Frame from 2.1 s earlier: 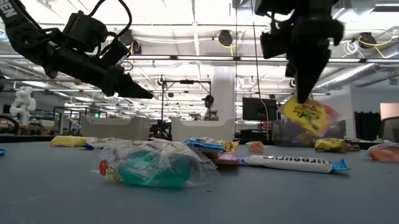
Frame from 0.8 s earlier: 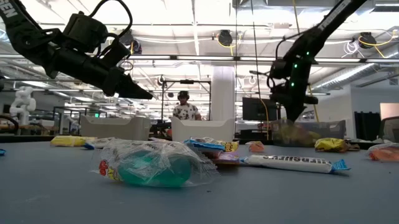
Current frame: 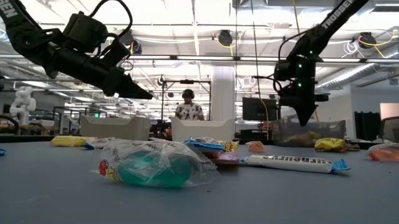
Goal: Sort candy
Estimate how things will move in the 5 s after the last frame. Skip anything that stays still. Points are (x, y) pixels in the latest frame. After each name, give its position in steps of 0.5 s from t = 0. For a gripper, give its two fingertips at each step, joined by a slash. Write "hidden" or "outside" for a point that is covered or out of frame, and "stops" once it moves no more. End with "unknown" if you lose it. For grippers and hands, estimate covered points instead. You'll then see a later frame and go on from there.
robot's left gripper: (152, 97)/(152, 97) (152, 97)/(152, 97) (149, 89)/(149, 89) (114, 95)/(114, 95) (52, 111)/(51, 111) (16, 117)/(6, 112) outside outside outside (70, 128)/(70, 128) (37, 139)/(6, 138)
robot's right gripper: (304, 126)/(304, 126) (304, 130)/(304, 130) (276, 100)/(276, 100) (252, 90)/(252, 90) (245, 81)/(245, 81) (243, 74)/(243, 74) stops

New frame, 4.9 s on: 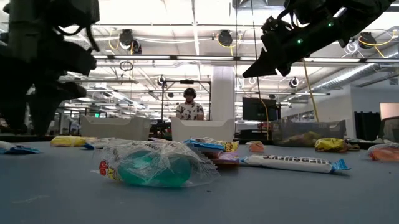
white and blue candy bar: (12, 148) (15, 149) (53, 142) (107, 131) (161, 109) (187, 100) (194, 117) (196, 123) hidden hidden hidden
small orange wrapped candy: (256, 147) (256, 147) (256, 147) (256, 147) (256, 147) (256, 147) (256, 147) (256, 147) (256, 147) (256, 147) (245, 134)
white and blue candy bar: (105, 144) (105, 144) (105, 144) (123, 143) (150, 142) stops
robot's left gripper: (39, 135)/(16, 133) (31, 155)/outside (37, 146)/(28, 147) (125, 126)/(123, 127) (173, 98)/(173, 98) (192, 90)/(192, 90) (194, 115)/(194, 115) (193, 109)/(194, 109) (192, 90)/(194, 90) (178, 69)/(179, 69) (159, 65)/(160, 65)
robot's right gripper: (243, 76)/(243, 76) (244, 77)/(244, 77) (244, 77)/(244, 77) (244, 77)/(244, 77) (244, 77)/(244, 77) (244, 77)/(244, 77) (244, 77)/(244, 77) (245, 80)/(245, 80) (244, 100)/(245, 100) (254, 138)/(255, 135) (256, 152)/(257, 149)

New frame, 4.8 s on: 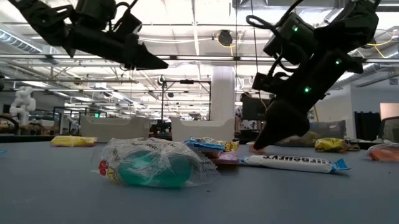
small orange wrapped candy: (256, 147) (229, 116) (195, 91) (156, 86) (138, 102) hidden hidden hidden hidden hidden hidden
robot's left gripper: (167, 66)/(167, 65) (149, 56)/(150, 55) (133, 60)/(135, 60) (122, 55)/(124, 54) (120, 55)/(122, 54) (120, 55)/(122, 54) (120, 56)/(122, 55) (120, 58)/(122, 57) (120, 56)/(122, 55) (130, 60)/(131, 59) (150, 76)/(150, 75)
robot's right gripper: (256, 149)/(258, 145) (246, 133)/(246, 132) (193, 85)/(193, 85) (150, 81)/(150, 81) (134, 94)/(134, 94) (134, 109)/(135, 109) (132, 108)/(137, 109) (135, 94)/(135, 94) (141, 91)/(141, 91) (201, 81)/(201, 81) (237, 91)/(237, 91)

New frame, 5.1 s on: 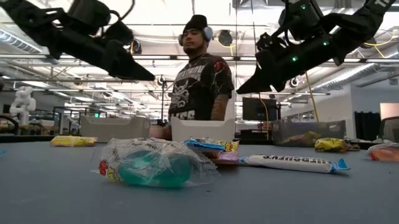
white and blue candy bar: (150, 142) (150, 142) (150, 142) (150, 142) (190, 142) (196, 116) (190, 119) (187, 124) hidden hidden hidden
robot's left gripper: (155, 79)/(155, 78) (173, 110)/(174, 108) (192, 123)/(196, 120) (196, 138)/(200, 136) (198, 144)/(200, 144) (195, 108)/(196, 108) (186, 107)/(187, 107) (185, 117)/(187, 118) (187, 108)/(190, 108) (185, 86)/(186, 85) (177, 86)/(178, 86)
robot's right gripper: (238, 92)/(238, 92) (237, 91)/(237, 91) (237, 92)/(237, 92) (237, 92)/(237, 92) (237, 92)/(237, 92) (238, 93)/(238, 93) (237, 90)/(237, 90) (237, 92)/(237, 92) (248, 97)/(248, 97) (301, 128)/(304, 127) (334, 141)/(342, 138)

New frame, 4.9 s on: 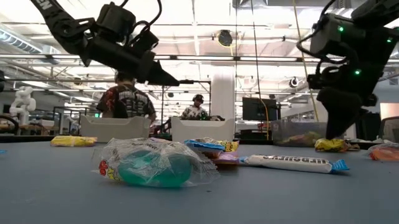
crumpled yellow candy packet: (331, 145) (332, 144) (299, 113) (298, 117) (304, 132) stops
orange candy in clear wrapper: (385, 152) (385, 152) (385, 152) (385, 152) (385, 152) (385, 152) (384, 152) (384, 152) (372, 149) (317, 132) (236, 104)
robot's left gripper: (178, 84)/(179, 83) (176, 87)/(177, 87) (176, 88)/(177, 87) (176, 88)/(177, 87) (176, 87)/(177, 87) (176, 87)/(177, 87) (176, 87)/(177, 87) (176, 88)/(177, 88) (176, 88)/(177, 87) (173, 91)/(174, 91) (157, 81)/(157, 80)
robot's right gripper: (330, 139)/(337, 136) (338, 148)/(341, 147) (304, 114)/(304, 114) (297, 106)/(297, 106) (302, 131)/(303, 130) (298, 109)/(305, 108) (317, 105)/(322, 107) (383, 116)/(385, 121) outside (360, 144)/(360, 144) (232, 103)/(232, 103)

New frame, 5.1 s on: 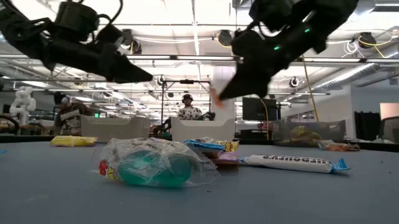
orange candy in clear wrapper: (217, 97) (166, 85) (145, 90) (135, 108) hidden hidden hidden hidden hidden hidden hidden
robot's left gripper: (152, 78)/(152, 77) (137, 65)/(136, 63) (135, 60)/(135, 59) (135, 60)/(134, 59) (135, 60)/(134, 58) (135, 62)/(134, 60) (134, 64)/(134, 62) (134, 62)/(134, 60) (134, 62)/(133, 60) (112, 62)/(107, 58) (27, 96)/(13, 90)
robot's right gripper: (218, 99)/(218, 99) (168, 86)/(168, 86) (145, 91)/(145, 91) (136, 106)/(136, 106) (137, 112)/(139, 113) (138, 111)/(141, 112) (132, 107)/(132, 107) (141, 118)/(141, 118) (200, 104)/(200, 104) (237, 96)/(237, 96) (237, 94)/(237, 94)

